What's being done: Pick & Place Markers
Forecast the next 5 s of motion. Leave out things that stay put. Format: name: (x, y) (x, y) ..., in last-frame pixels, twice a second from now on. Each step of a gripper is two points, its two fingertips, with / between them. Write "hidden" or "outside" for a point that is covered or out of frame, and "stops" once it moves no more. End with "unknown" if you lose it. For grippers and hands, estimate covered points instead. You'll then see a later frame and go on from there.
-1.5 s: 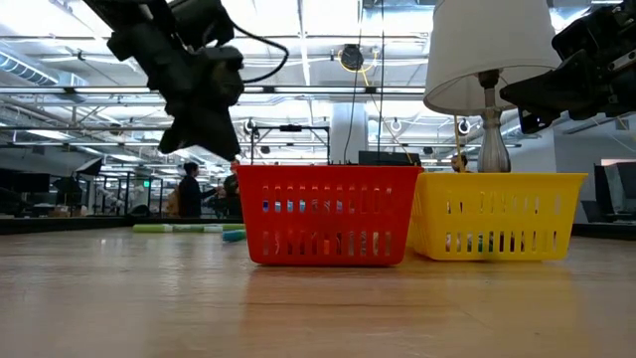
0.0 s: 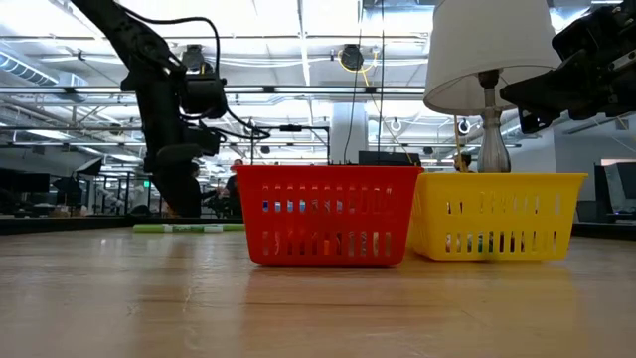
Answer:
light green marker: (178, 229) (178, 229) (177, 229) (178, 223) (181, 195) (184, 166) (201, 131) (267, 94) (305, 140) hidden hidden
robot's left gripper: (182, 211)/(186, 211) (174, 237)/(176, 240) (175, 239)/(176, 240) (176, 239)/(176, 239) (173, 235)/(174, 236) (174, 198)/(175, 198) (206, 130)/(207, 130) (269, 91)/(271, 89) (307, 151)/(310, 150) (289, 172)/(292, 172) (290, 173)/(298, 172)

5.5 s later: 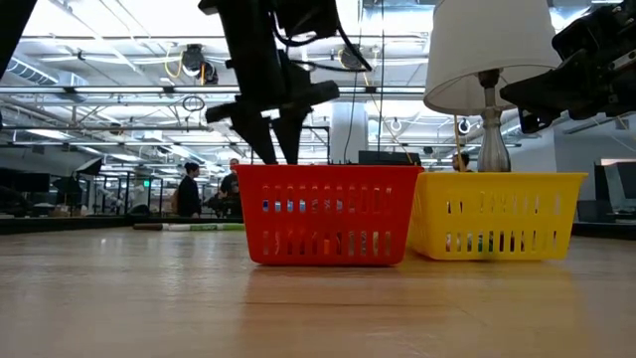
robot's left gripper: (277, 167)/(295, 165) (224, 185)/(225, 186) (206, 216)/(206, 216) (227, 237)/(227, 237) (250, 233)/(250, 233) (256, 245)/(256, 245) (256, 250)/(256, 250) (251, 254)/(251, 254) (241, 262)/(241, 262) (236, 265)/(237, 265) (239, 254)/(239, 253)

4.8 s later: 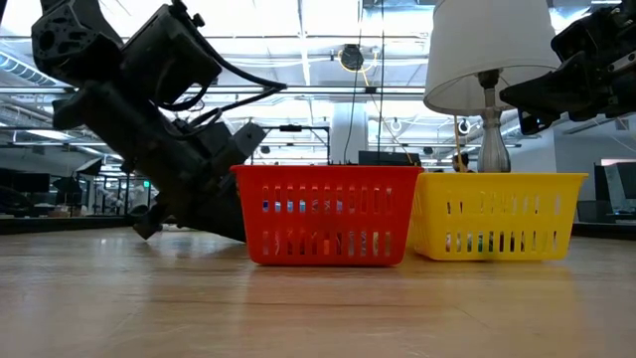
robot's left gripper: (237, 261)/(237, 261) (235, 244)/(235, 244) (230, 233)/(230, 232) (233, 233)/(233, 233) (217, 207)/(218, 206) (265, 140)/(276, 136) (286, 182)/(298, 180) (278, 220)/(290, 220) (269, 228)/(281, 229) (268, 239)/(277, 239) (269, 239)/(271, 239)

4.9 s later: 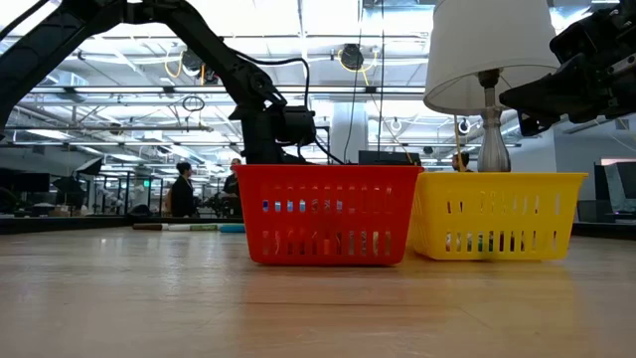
teal blue marker: (261, 229) (261, 229) (257, 219) (254, 177) (269, 153) (294, 154) (301, 159) hidden hidden hidden hidden
robot's left gripper: (270, 239)/(271, 239) (270, 239)/(271, 239) (268, 237)/(270, 237) (256, 178)/(258, 178) (280, 134)/(282, 134) (317, 135)/(318, 134) (306, 156)/(309, 155) (305, 156)/(317, 152) (280, 134)/(290, 131) (203, 170)/(212, 170) (167, 212)/(177, 213)

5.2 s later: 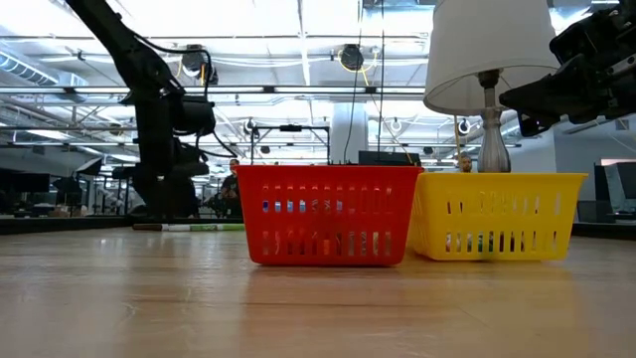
brown marker: (163, 227) (163, 227) (163, 227) (163, 227) (163, 227) (163, 228) (165, 223) (176, 198) (187, 174) (211, 151) (273, 137)
robot's left gripper: (164, 218)/(174, 218) (165, 219)/(175, 219) (161, 220)/(171, 220) (150, 237)/(160, 239) (152, 238)/(161, 239) (156, 237)/(159, 238) (156, 236)/(158, 236) (156, 235)/(159, 235) (166, 191)/(169, 191) (213, 139)/(216, 137) (287, 154)/(291, 152)

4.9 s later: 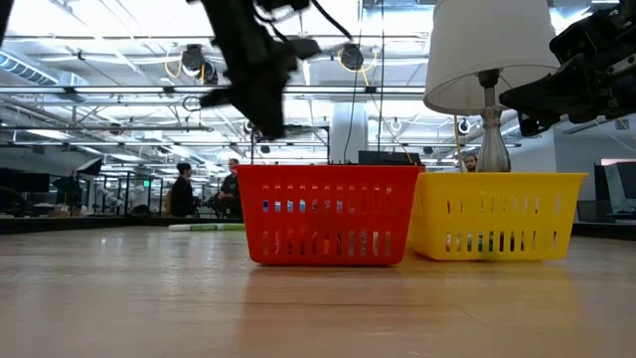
robot's left gripper: (274, 134)/(278, 133) (287, 185)/(293, 183) (286, 186)/(293, 184) (278, 188)/(301, 181) (246, 143)/(264, 141) (214, 153)/(228, 158) (216, 194)/(228, 196) (193, 227)/(205, 228) (187, 238)/(200, 239) (193, 238)/(202, 239) (199, 239)/(202, 239)

